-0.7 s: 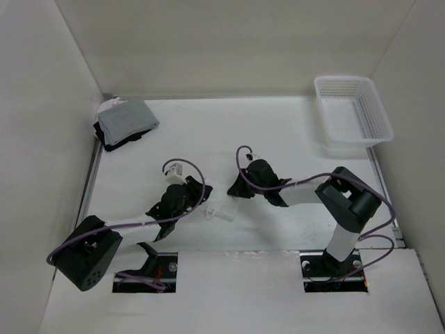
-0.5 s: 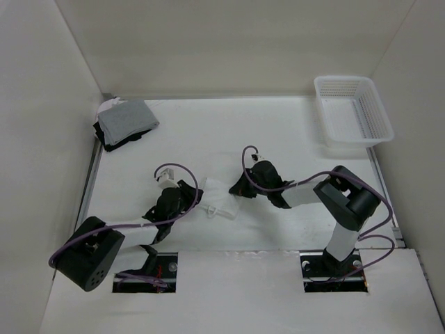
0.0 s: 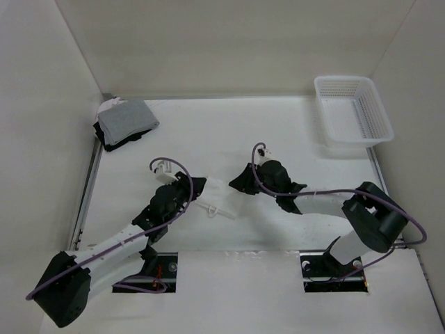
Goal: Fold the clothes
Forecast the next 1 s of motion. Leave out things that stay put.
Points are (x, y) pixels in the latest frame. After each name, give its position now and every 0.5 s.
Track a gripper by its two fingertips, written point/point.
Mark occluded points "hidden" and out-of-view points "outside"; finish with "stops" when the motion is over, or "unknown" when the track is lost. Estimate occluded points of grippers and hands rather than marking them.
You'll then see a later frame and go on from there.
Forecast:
robot's left gripper: (201, 180)/(205, 178) (218, 183)/(219, 183) (214, 175)/(216, 174)
robot's right gripper: (229, 184)/(231, 184) (230, 207)/(230, 207) (232, 210)/(232, 210)

